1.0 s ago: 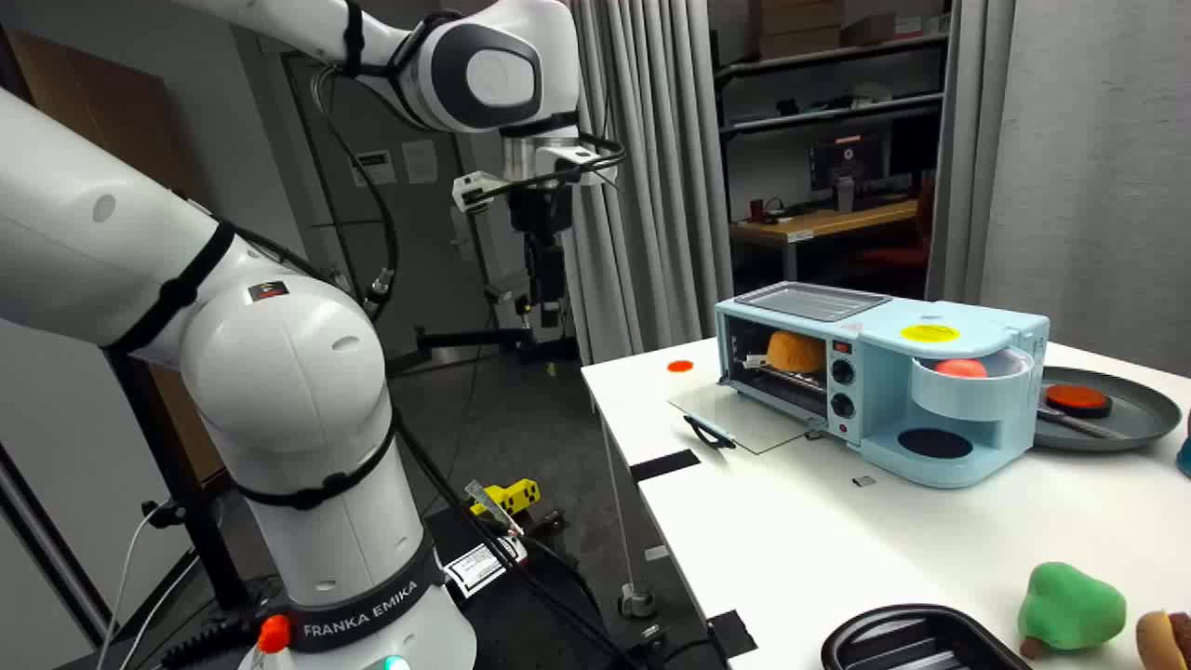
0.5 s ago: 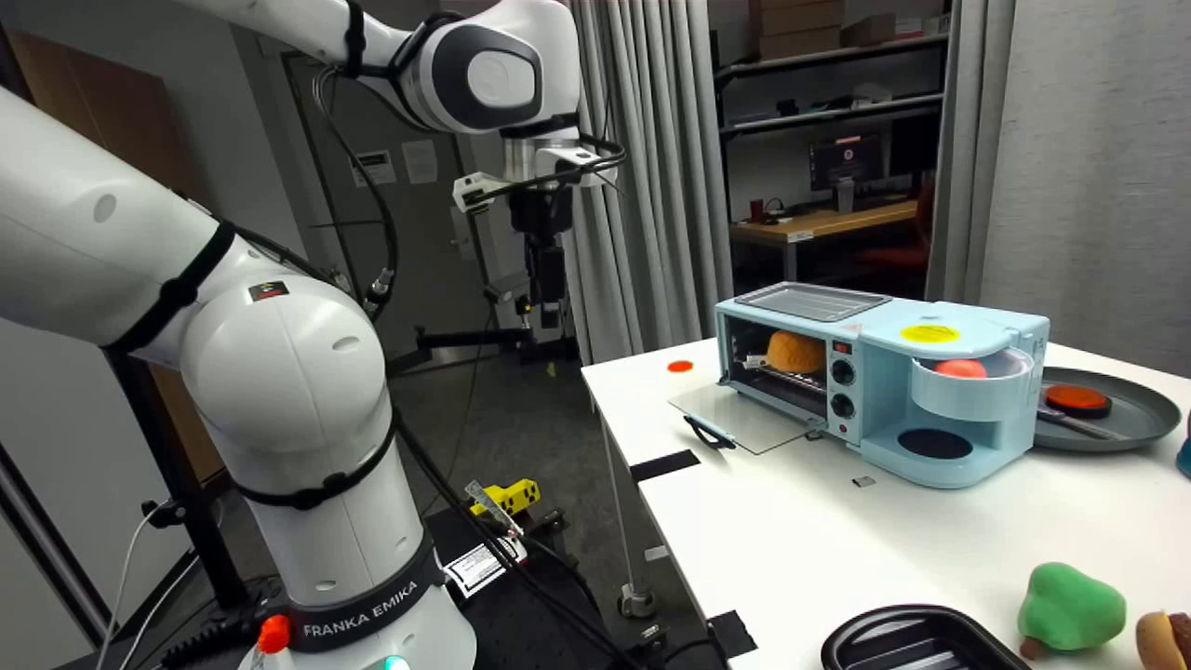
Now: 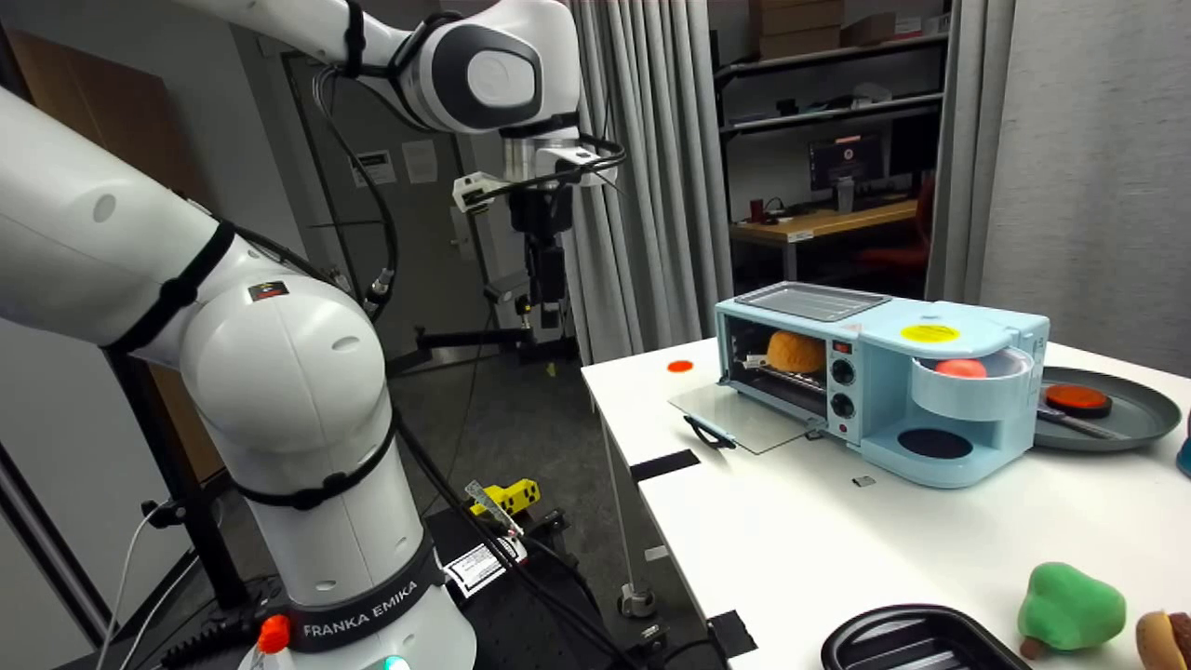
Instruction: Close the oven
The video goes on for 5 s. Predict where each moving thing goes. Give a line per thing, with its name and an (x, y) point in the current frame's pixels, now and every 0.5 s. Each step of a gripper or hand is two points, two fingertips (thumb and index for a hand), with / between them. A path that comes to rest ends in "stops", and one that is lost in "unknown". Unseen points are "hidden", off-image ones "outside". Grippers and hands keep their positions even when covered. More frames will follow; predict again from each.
white VR controller: hidden hidden hidden (54, 450) (91, 451) (28, 415) hidden hidden (22, 441) (30, 442) (38, 443)
human hand: outside outside outside (79, 430)/(127, 441) (114, 430)/(145, 448) (28, 373)/(75, 380) (5, 339)/(18, 344) (22, 375)/(57, 380) (39, 410)/(95, 416) (51, 414)/(108, 420) (63, 412)/(116, 419)
gripper: (552, 325)/(541, 303) (551, 330)/(540, 309) (567, 352)/(553, 333) (607, 385)/(583, 369) (647, 401)/(616, 389) (661, 405)/(629, 392) (661, 405)/(629, 392) (669, 422)/(638, 406) (687, 446)/(657, 426) (706, 459)/(675, 437) (722, 453)/(691, 432)

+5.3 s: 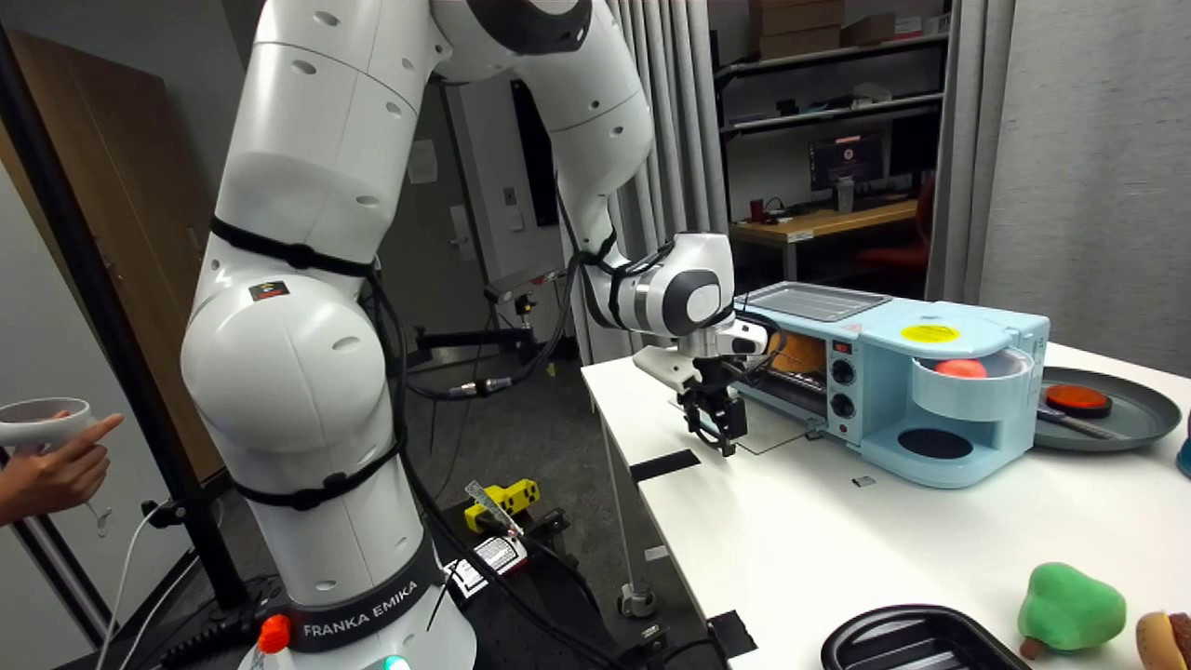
glass oven door: (739, 417) (739, 414) (746, 392) (763, 368) (771, 363) stops
white VR controller: (43, 443) (10, 389) (4, 353) (10, 339) hidden hidden hidden hidden hidden hidden hidden
human hand: (69, 411)/(121, 419) (18, 371)/(67, 372) (9, 342)/(57, 339) (29, 323)/(79, 317) (4, 278)/(31, 274) outside outside outside outside outside outside
gripper: (727, 452)/(696, 430) (727, 448)/(695, 426) (727, 420)/(694, 400) (725, 384)/(691, 367) (724, 367)/(689, 352) (712, 339)/(676, 327) (693, 305)/(654, 299) (680, 293)/(640, 289) stops

